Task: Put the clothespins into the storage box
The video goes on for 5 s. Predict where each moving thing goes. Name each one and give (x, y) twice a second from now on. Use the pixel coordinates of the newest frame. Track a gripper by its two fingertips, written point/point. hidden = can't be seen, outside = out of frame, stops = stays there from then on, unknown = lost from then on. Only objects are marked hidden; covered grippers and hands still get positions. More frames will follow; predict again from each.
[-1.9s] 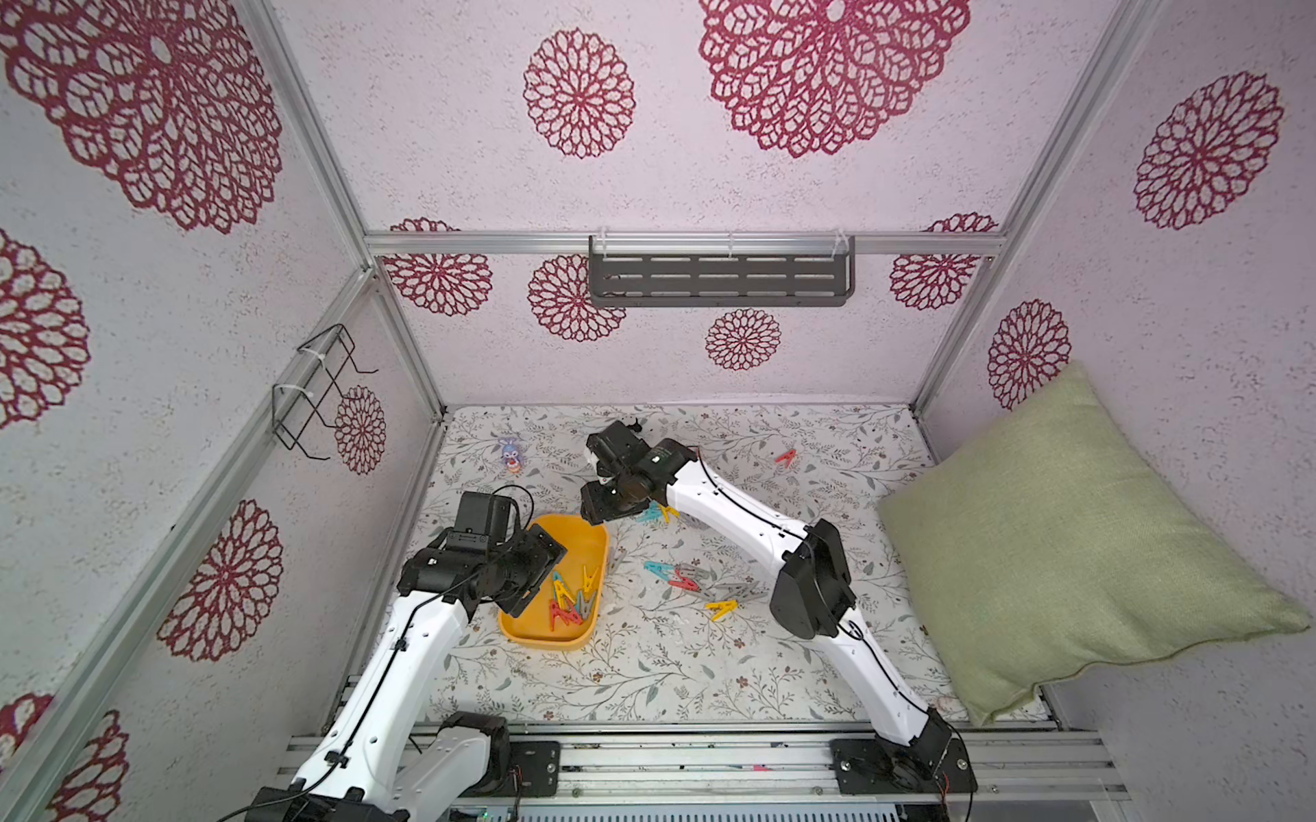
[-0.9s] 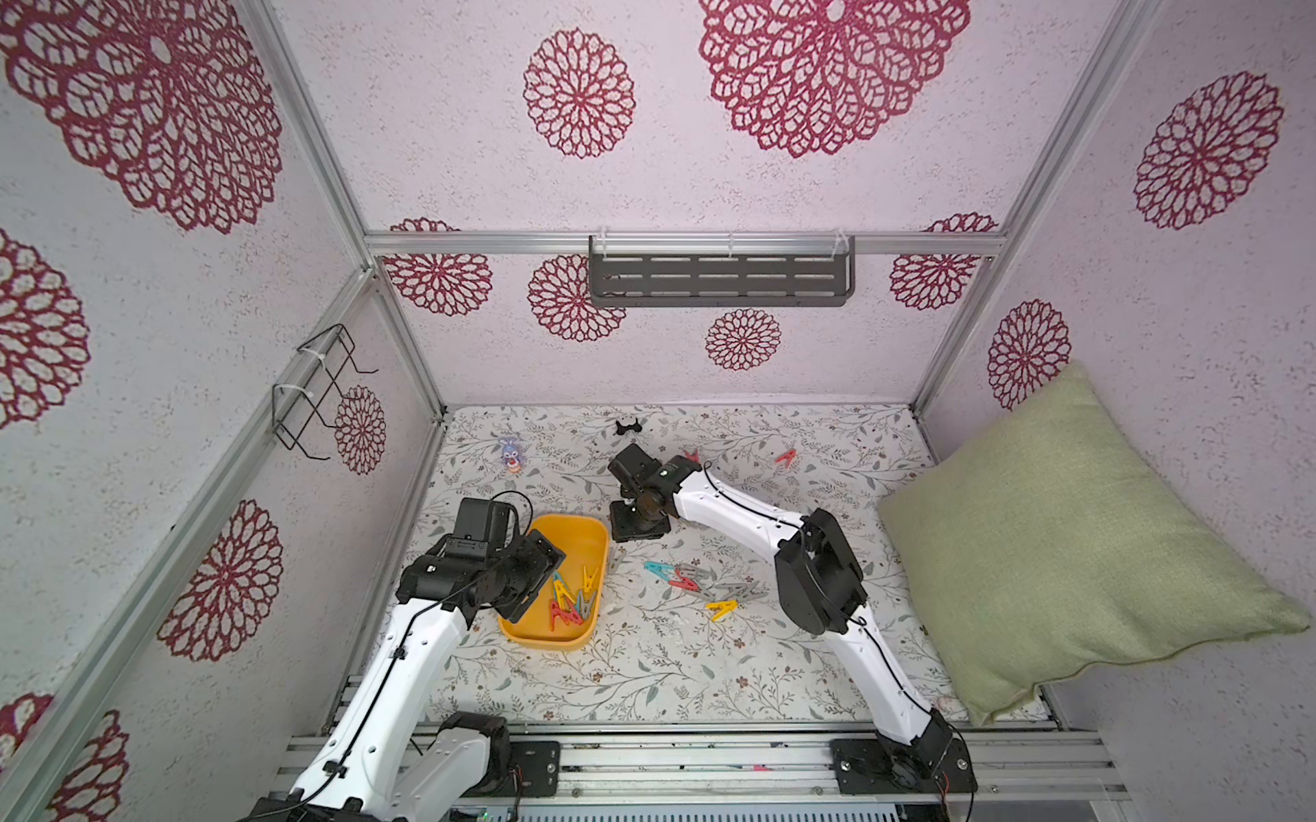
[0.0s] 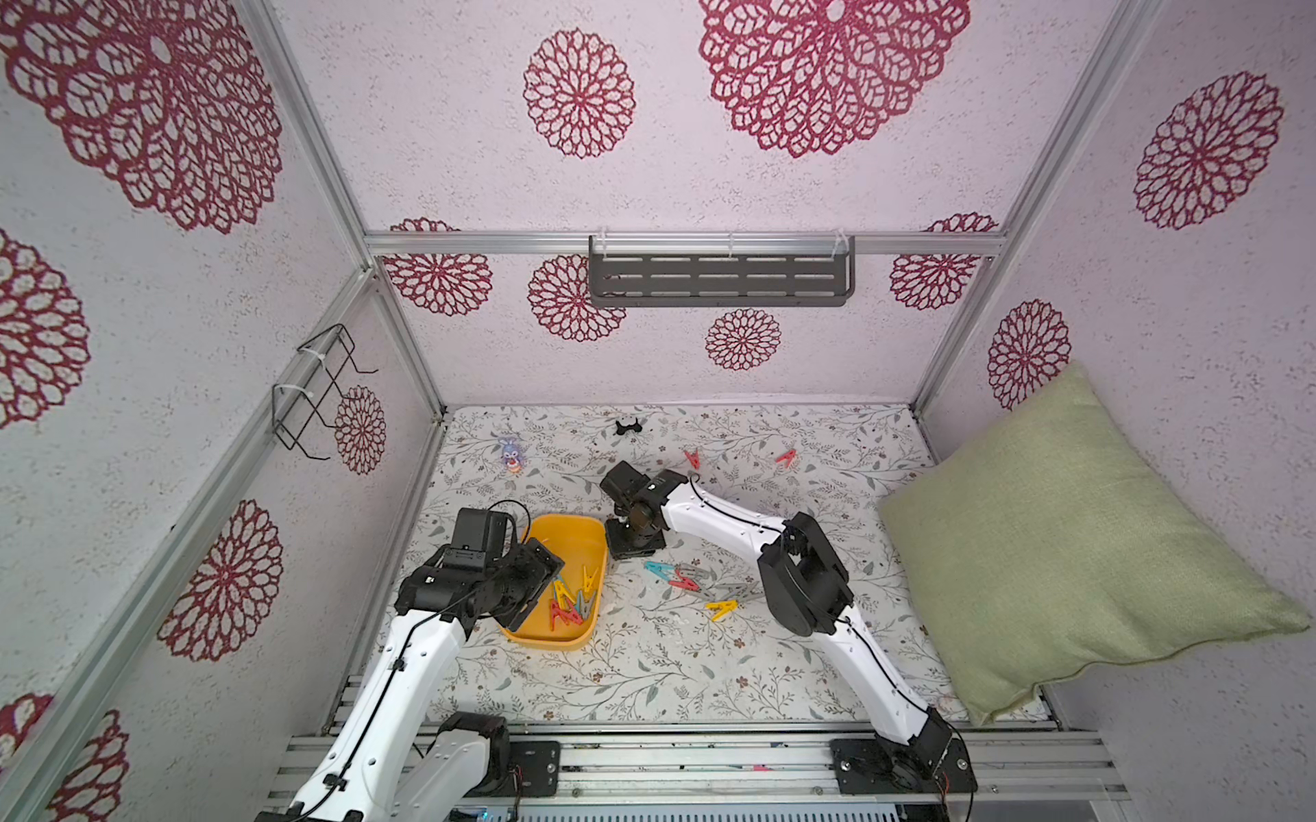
robot's left gripper: (535, 601)/(562, 563) (534, 602)/(561, 563) (514, 579)/(540, 540) (499, 590)/(526, 550) (508, 598)/(534, 558) (551, 569)/(580, 535) (563, 556)/(591, 522) (567, 551)/(594, 518) (566, 550)/(594, 517) (532, 545)/(559, 510) (506, 582)/(532, 543)
robot's right gripper: (614, 555)/(628, 554) (621, 556)/(624, 555) (608, 504)/(611, 504) (548, 556)/(552, 554) (556, 539)/(572, 533) (641, 504)/(657, 499) (664, 526)/(678, 521) (658, 521)/(670, 517) (664, 515)/(667, 514) (642, 505)/(644, 504) (564, 567)/(567, 565)

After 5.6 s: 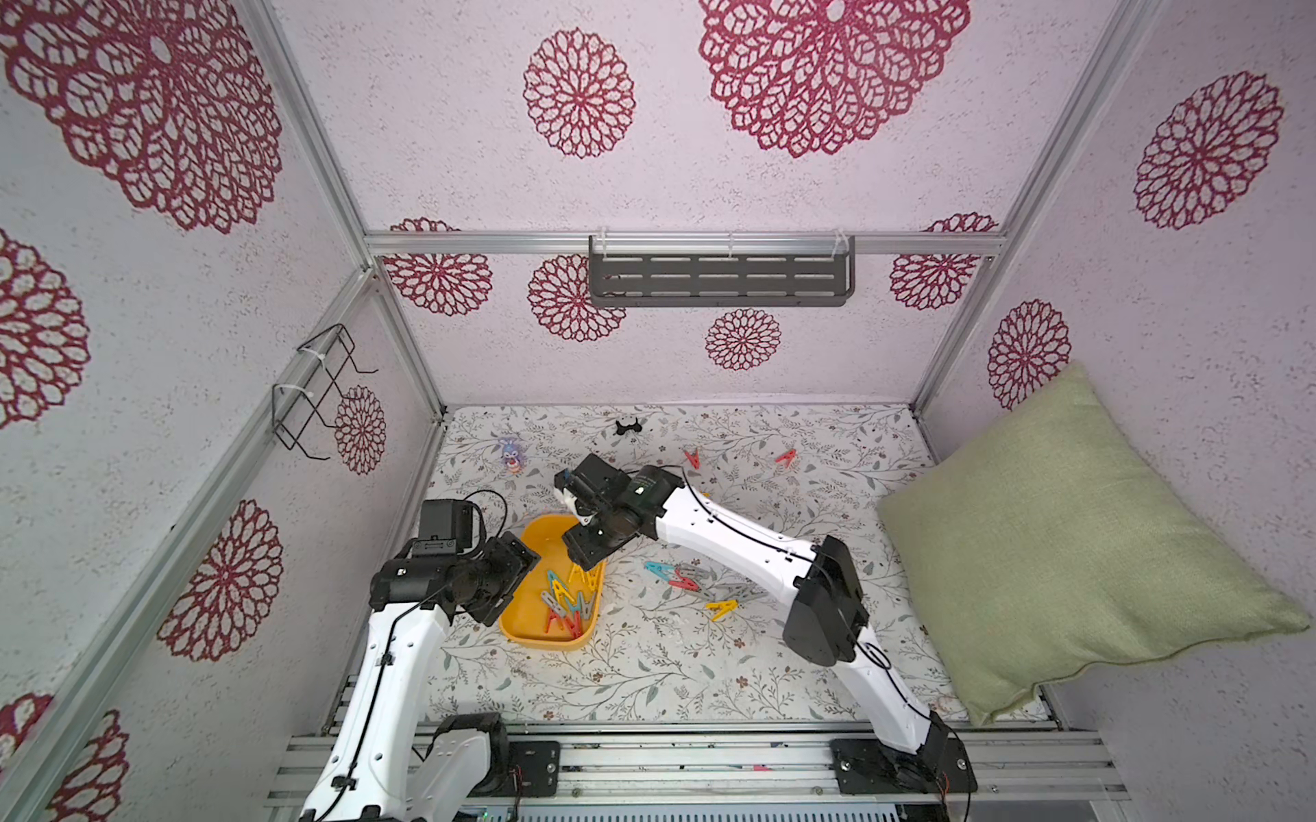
grey clothespin: hidden (707, 520) (707, 520) (707, 520) (707, 520) (689, 525) (598, 551) (545, 588) (535, 606) (535, 606) hidden
robot's left gripper: (512, 596)/(539, 557) (552, 570)/(583, 537) (585, 543)/(617, 514) (586, 541)/(618, 513) (586, 544)/(618, 516) (583, 546)/(615, 517) (513, 571)/(541, 533) (499, 609)/(528, 568) (525, 573)/(559, 539) (588, 512)/(624, 501) (620, 507)/(651, 509)
robot's right gripper: (573, 555)/(599, 538) (696, 494)/(745, 492) (723, 493)/(747, 501) (709, 506)/(731, 515) (707, 511)/(719, 516) (708, 520)/(714, 523) (598, 516)/(603, 516) (545, 572)/(570, 565) (613, 511)/(636, 508) (721, 523)/(742, 527) (723, 528)/(744, 532)

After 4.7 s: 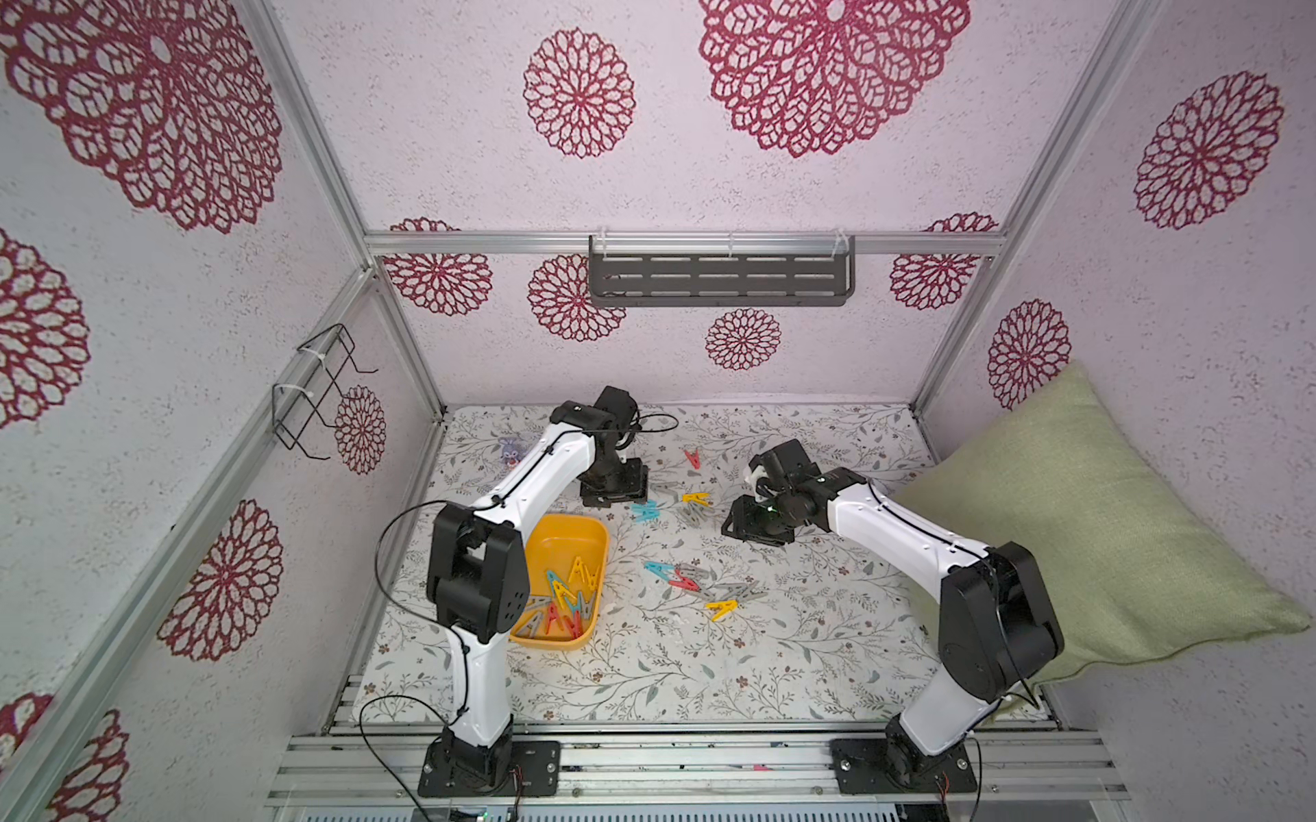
teal clothespin: (648, 514) hidden hidden hidden hidden hidden hidden (582, 602) stops
robot's left gripper: (610, 505)/(644, 502) (620, 511)/(651, 516) (631, 520)/(658, 526) (645, 523)/(659, 527) (651, 526)/(653, 527) (612, 527)/(615, 527) (566, 591)/(590, 591) (583, 540)/(612, 536) (601, 533)/(629, 526) stops
robot's right gripper: (723, 531)/(744, 535) (727, 525)/(748, 530) (726, 515)/(747, 521) (726, 518)/(747, 524) (726, 518)/(746, 524) (699, 520)/(720, 522) (661, 547)/(682, 544) (677, 516)/(698, 512) (701, 515)/(718, 511) (698, 516)/(712, 512) (700, 516)/(704, 514)

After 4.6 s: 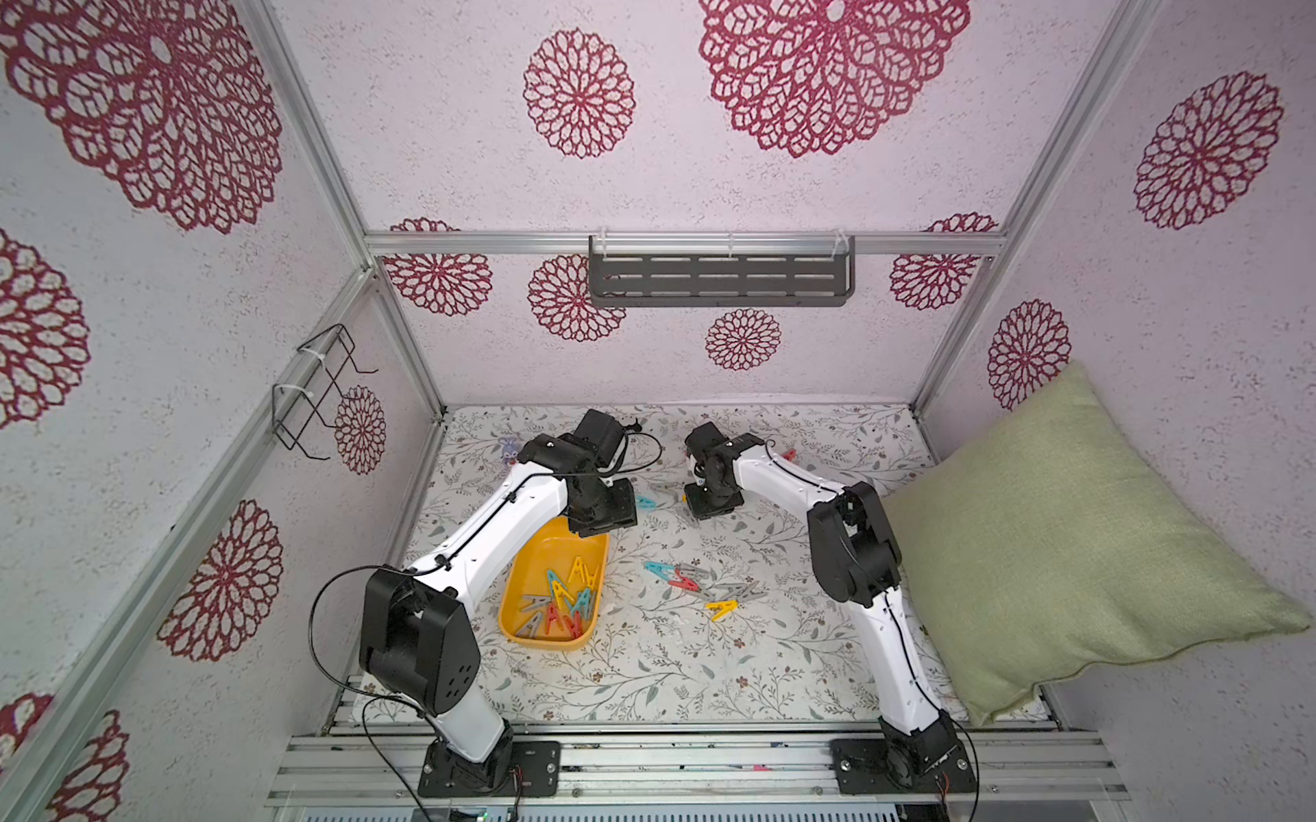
robot's left gripper: (608, 528)/(635, 521) (606, 528)/(633, 521) (545, 527)/(574, 513) (495, 576)/(524, 552) (505, 568)/(532, 544) (567, 520)/(594, 502) (603, 510)/(629, 494) (606, 504)/(631, 489) (605, 505)/(631, 490) (586, 513)/(612, 497) (522, 544)/(548, 521)
robot's right gripper: (698, 515)/(709, 512) (699, 517)/(703, 516) (630, 523)/(635, 521) (557, 575)/(565, 571) (559, 556)/(579, 547) (649, 482)/(673, 478) (682, 489)/(698, 487) (685, 502)/(696, 500) (689, 506)/(694, 505) (663, 502)/(666, 502) (583, 540)/(587, 538)

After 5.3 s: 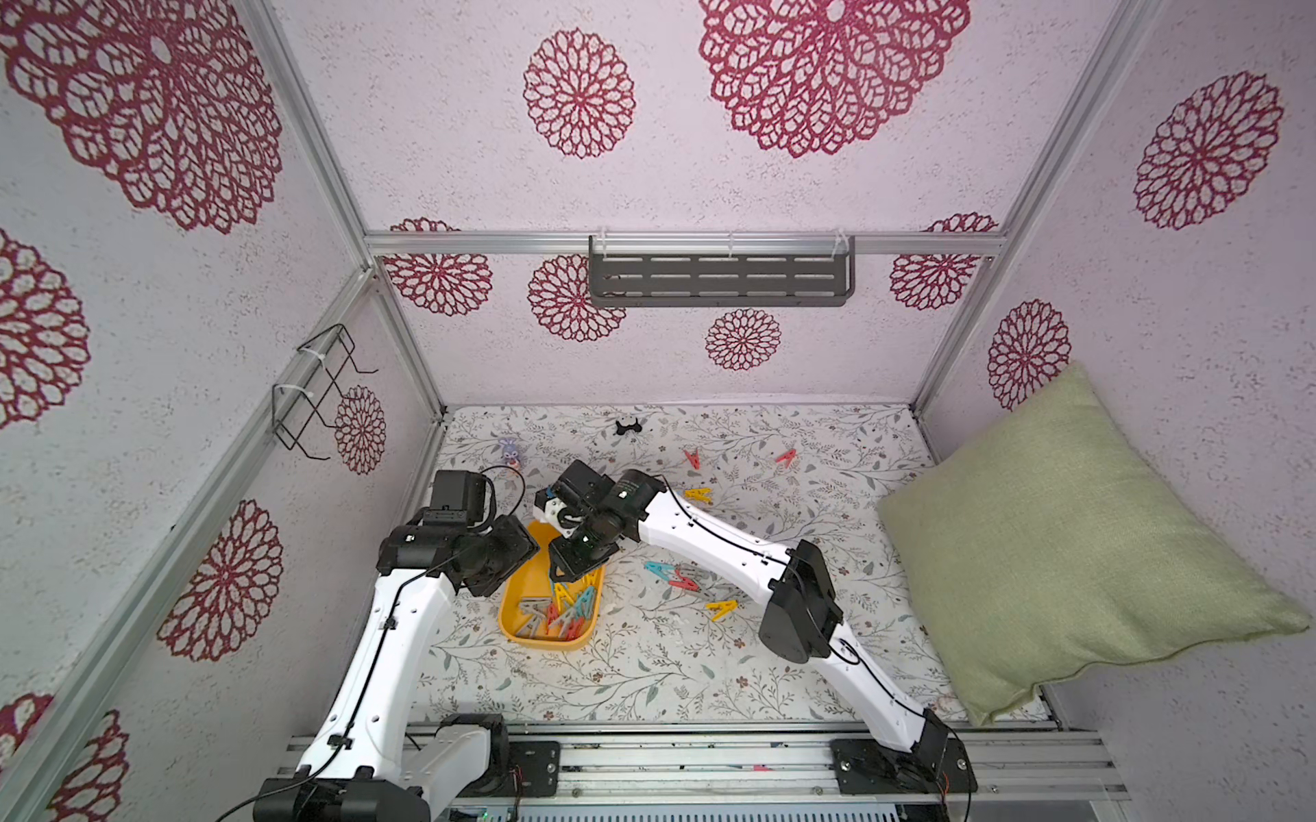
yellow clothespin: (697, 497) (697, 497) (697, 497) hidden hidden hidden hidden hidden (560, 589) stops
robot's left gripper: (509, 569)/(536, 544) (525, 569)/(551, 544) (578, 539)/(603, 517) (614, 515)/(637, 494) (618, 506)/(641, 487) (613, 505)/(636, 485) (585, 509)/(608, 488) (526, 535)/(548, 510) (500, 580)/(523, 551) (517, 576)/(539, 547) (558, 567)/(581, 540)
robot's right gripper: (554, 576)/(567, 569) (578, 542)/(598, 532) (655, 495)/(681, 488) (689, 496)/(718, 488) (684, 504)/(710, 495) (691, 502)/(699, 500) (677, 504)/(679, 504) (588, 539)/(590, 538) (551, 581)/(570, 568) (586, 539)/(607, 527) (654, 579)/(675, 568)

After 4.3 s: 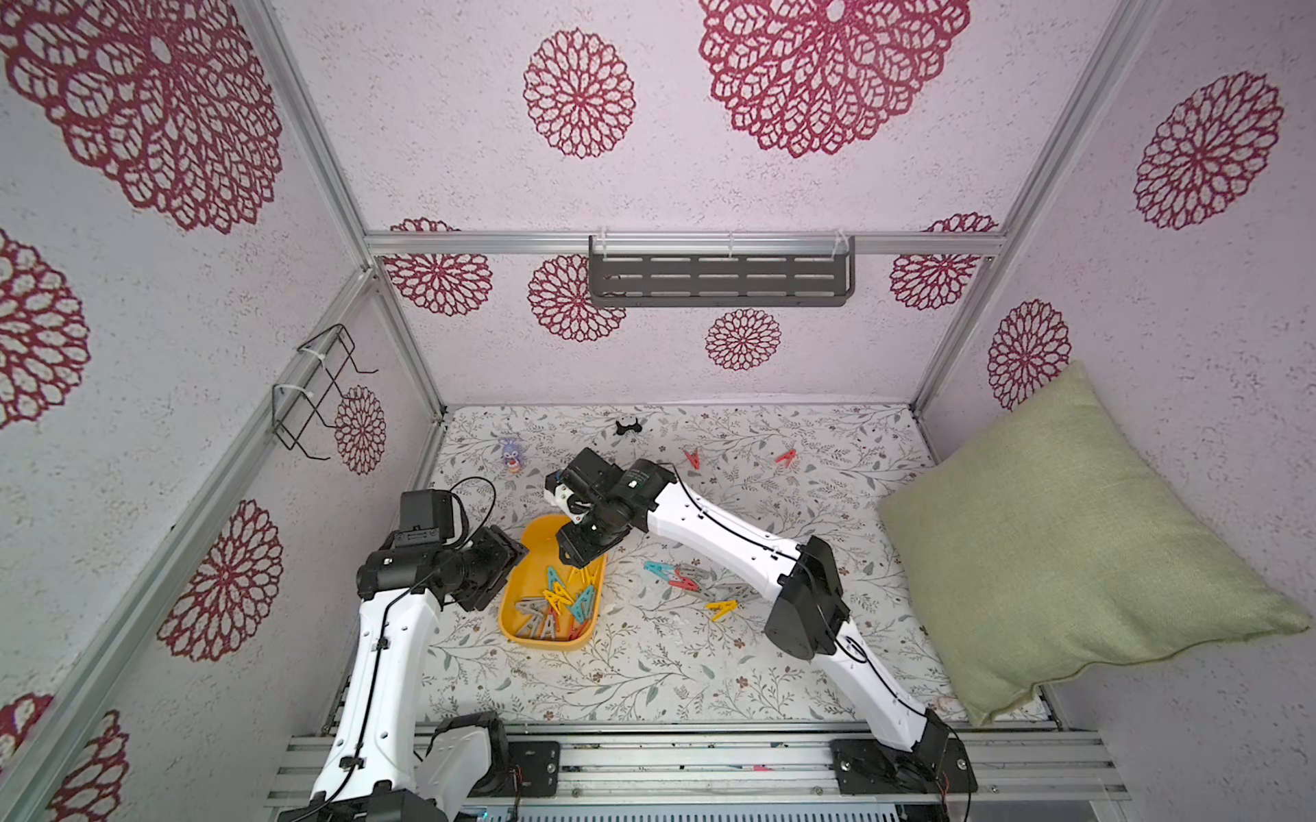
robot's left gripper: (505, 580)/(527, 550) (546, 567)/(568, 540) (560, 566)/(582, 540) (560, 566)/(582, 539) (560, 566)/(582, 539) (553, 556)/(576, 529) (523, 541)/(545, 512) (528, 556)/(549, 526) stops
robot's right gripper: (564, 558)/(583, 546) (634, 552)/(654, 542) (654, 583)/(674, 572) (649, 576)/(664, 567) (654, 581)/(664, 575) (639, 550)/(643, 548) (602, 530)/(611, 524) (656, 577)/(670, 569) (648, 579)/(660, 573) (636, 569)/(647, 563) (644, 584)/(653, 579)

